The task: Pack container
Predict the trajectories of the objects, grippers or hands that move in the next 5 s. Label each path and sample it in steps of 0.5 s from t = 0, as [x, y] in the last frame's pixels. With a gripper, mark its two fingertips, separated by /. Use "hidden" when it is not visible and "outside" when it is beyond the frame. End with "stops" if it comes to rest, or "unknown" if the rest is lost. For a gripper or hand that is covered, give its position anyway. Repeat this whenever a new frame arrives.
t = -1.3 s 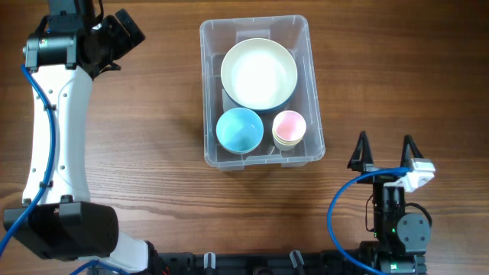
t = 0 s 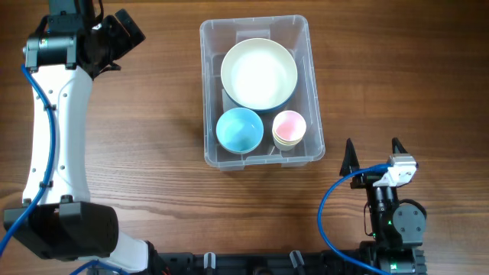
robot's left gripper: [102, 56]/[136, 31] [102, 56]/[136, 31] [72, 46]/[111, 17] outside/[35, 253] outside outside [73, 175]/[114, 167] [115, 144]/[148, 138] [125, 149]/[156, 142] [120, 147]/[160, 145] [119, 146]/[160, 146]

